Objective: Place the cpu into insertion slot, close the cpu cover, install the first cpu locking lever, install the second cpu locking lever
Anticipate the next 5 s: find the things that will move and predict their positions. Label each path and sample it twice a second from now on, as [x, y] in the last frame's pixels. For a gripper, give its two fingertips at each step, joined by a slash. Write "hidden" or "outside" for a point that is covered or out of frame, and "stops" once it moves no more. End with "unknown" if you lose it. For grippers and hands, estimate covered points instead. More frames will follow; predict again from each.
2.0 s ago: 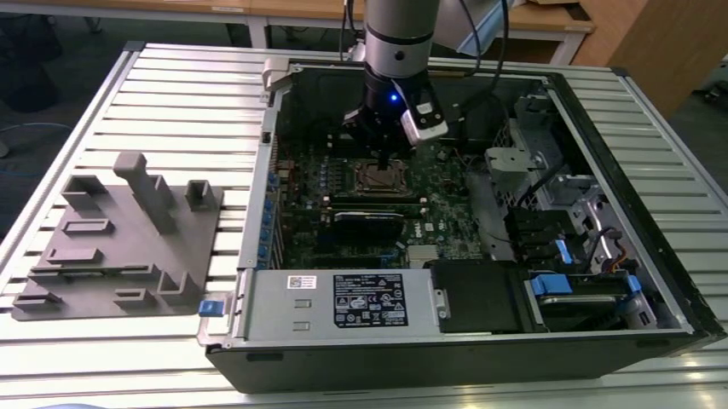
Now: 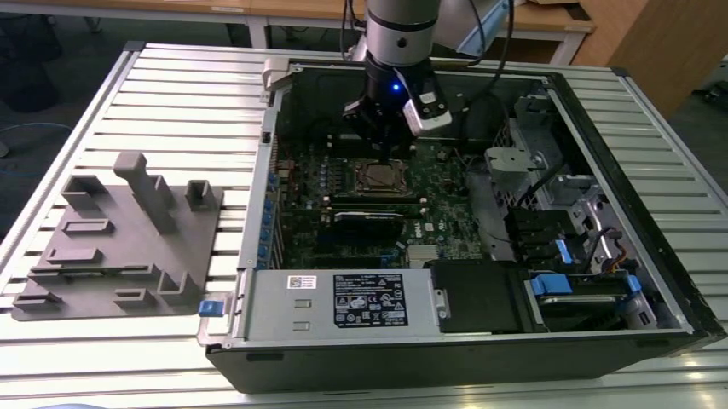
gripper: [386, 167]/[385, 167] [387, 172]/[386, 172] [387, 179]/[387, 179] [388, 183]/[388, 183] [386, 185]/[386, 185] [381, 187]/[380, 187] [376, 189]/[376, 189] [375, 191]/[375, 191] stops

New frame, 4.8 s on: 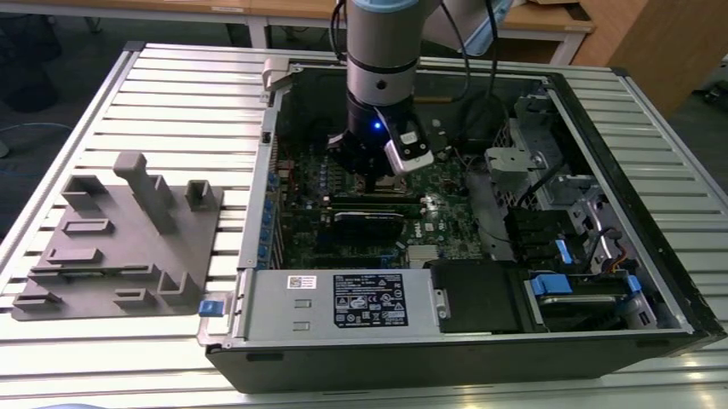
gripper: [373, 196]/[373, 196] [370, 197]/[370, 197] [367, 198]/[367, 197] [367, 199]/[366, 199] [364, 200]/[364, 200] [362, 200]/[362, 200] [361, 197]/[360, 197] stops

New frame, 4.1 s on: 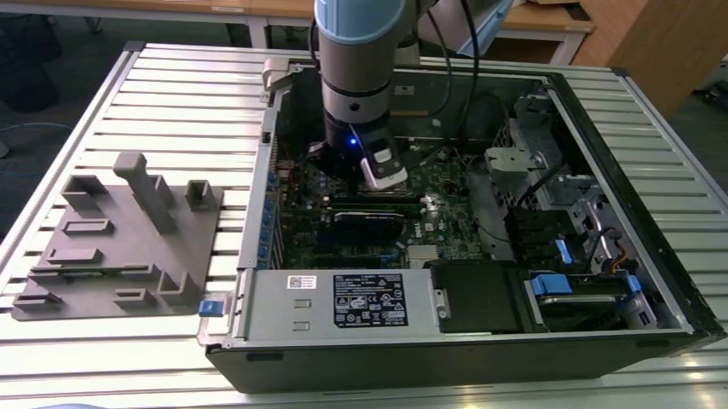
gripper: [357, 198]/[356, 198] [356, 197]/[355, 197] [355, 198]/[355, 198] [355, 196]/[355, 196] [356, 188]/[355, 188] [356, 183]/[356, 183] [361, 185]/[360, 185] [372, 186]/[371, 186] [380, 186]/[380, 186] [382, 179]/[382, 179] [386, 174]/[386, 174]

